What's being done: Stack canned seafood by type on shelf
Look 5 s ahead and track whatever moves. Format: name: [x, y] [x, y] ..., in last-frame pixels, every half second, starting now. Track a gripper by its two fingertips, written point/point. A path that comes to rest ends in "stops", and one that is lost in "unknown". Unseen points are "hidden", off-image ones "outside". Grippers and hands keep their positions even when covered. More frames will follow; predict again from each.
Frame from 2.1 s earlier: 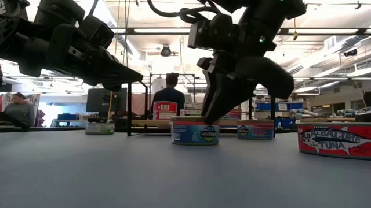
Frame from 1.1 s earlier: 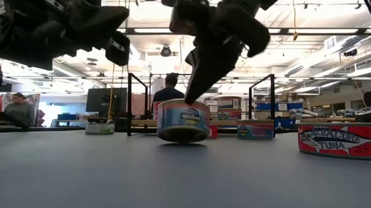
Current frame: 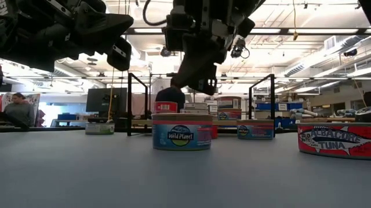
blue Wild Planet can: [182, 132] [182, 132] [182, 132] [182, 132] [194, 131] [194, 116] [198, 118] [195, 125] [190, 130] [185, 130] [185, 130]
robot's left gripper: [130, 18]/[130, 18] [130, 22]/[130, 22] [130, 25]/[130, 25] [131, 29]/[131, 29] stops
robot's right gripper: [178, 81]/[178, 81] [195, 100]/[193, 103] [211, 114]/[203, 112] [213, 121]/[208, 119] [210, 114]/[210, 114] [194, 87]/[194, 87] [195, 93]/[195, 93] [191, 83]/[191, 83] [192, 79]/[192, 79] [200, 89]/[194, 90] [206, 102]/[201, 101]

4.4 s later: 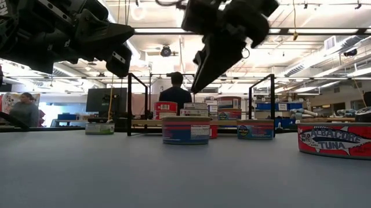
blue Wild Planet can: [185, 130] [185, 130] [185, 130] [185, 128] [180, 115] [177, 106] [180, 110] [182, 114] [184, 117] [185, 118] [187, 119]
robot's right gripper: [198, 88]/[194, 91] [209, 102]/[203, 101] [202, 115]/[196, 112] [203, 124]/[198, 121] [201, 115]/[200, 115] [177, 69]/[177, 69] [181, 78]/[181, 78] [186, 86]/[186, 86] [183, 91]/[183, 91] [185, 80]/[189, 91] [186, 71]/[192, 80]

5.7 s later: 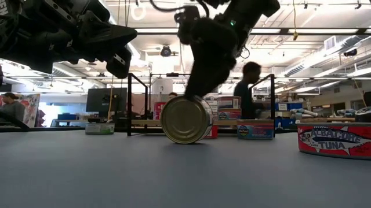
blue Wild Planet can: [187, 119] [187, 119] [202, 96] [228, 84] [237, 101] [242, 109] [240, 112] stops
robot's left gripper: [134, 32]/[134, 31] [134, 32]/[134, 32] [134, 32]/[134, 31] [134, 32]/[134, 31] [134, 32]/[134, 32] [134, 32]/[134, 32] [134, 32]/[134, 32] [135, 32]/[135, 32] [135, 38]/[135, 38] [137, 53]/[137, 53] [135, 60]/[135, 60]
robot's right gripper: [186, 94]/[193, 100] [188, 105]/[192, 107] [201, 78]/[201, 77] [231, 85]/[230, 75] [239, 106]/[237, 96] [243, 115]/[239, 100] [240, 115]/[237, 100] [235, 99]/[235, 87] [241, 73]/[241, 73] [314, 68]/[312, 70] outside

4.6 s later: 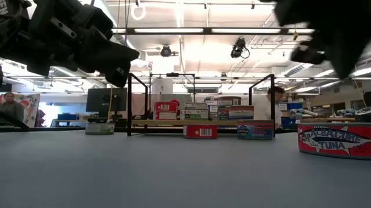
red albacore tuna can: [340, 140] [340, 140] [277, 138] [257, 138] [237, 138] [221, 138] stops
robot's left gripper: [137, 54]/[136, 54] [135, 60]/[135, 60] [138, 62]/[138, 62] [151, 59]/[151, 59] [174, 84]/[174, 84] [185, 92]/[185, 92] [184, 98]/[184, 98] [185, 104]/[185, 104] [194, 121]/[193, 123] [191, 123]/[190, 126] [191, 129]/[190, 132]
robot's right gripper: [346, 76]/[344, 77] outside [317, 138]/[317, 138] [257, 134]/[257, 134] [259, 127]/[258, 127] [263, 118]/[263, 118] [267, 117]/[267, 117] [263, 114]/[263, 114] stops

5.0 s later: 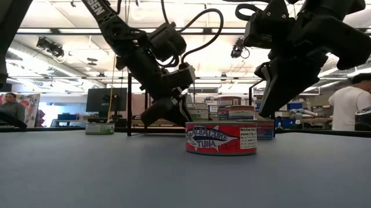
red albacore tuna can: hidden [189, 120] [188, 120] [186, 120] [185, 120] [185, 120] [185, 120] [183, 120] [179, 120] stops
robot's left gripper: [191, 129]/[190, 132] [183, 137]/[183, 137] [185, 136]/[185, 136] [193, 129]/[193, 129] [172, 106]/[172, 106] [166, 109]/[167, 110] [165, 109]/[168, 110] [165, 109]/[168, 110] [162, 106]/[166, 107] [159, 108]/[171, 107] [171, 112]/[183, 112]
robot's right gripper: [264, 115]/[264, 115] [265, 116]/[265, 116] [269, 116]/[269, 116] [248, 105]/[247, 105] [209, 105]/[209, 105] [193, 131]/[193, 131] [194, 120]/[194, 120] [195, 120]/[195, 120] [187, 117]/[187, 117] stops

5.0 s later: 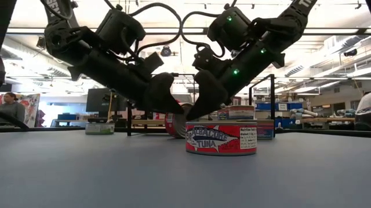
red albacore tuna can: [179, 120] [172, 122] [165, 124] [168, 128] [169, 129] [169, 129] [170, 129] [169, 124] [165, 103] [162, 99] [160, 107]
robot's left gripper: [171, 112]/[183, 112] [175, 106]/[180, 107] [168, 91]/[169, 92] [162, 113]/[163, 117] [162, 122]/[160, 127] [161, 127]/[159, 133] [168, 128]/[168, 128] [173, 119]/[173, 119] [168, 90]/[168, 90] [168, 86]/[168, 86] [164, 97]/[164, 97]
robot's right gripper: [188, 118]/[188, 118] [188, 119]/[188, 119] [189, 119]/[189, 119] [188, 119]/[188, 119] [188, 119]/[189, 119] [188, 119]/[188, 119] [188, 119]/[188, 119] [188, 119]/[188, 119] [189, 104]/[189, 104] [192, 95]/[192, 94] [192, 96]/[193, 95]

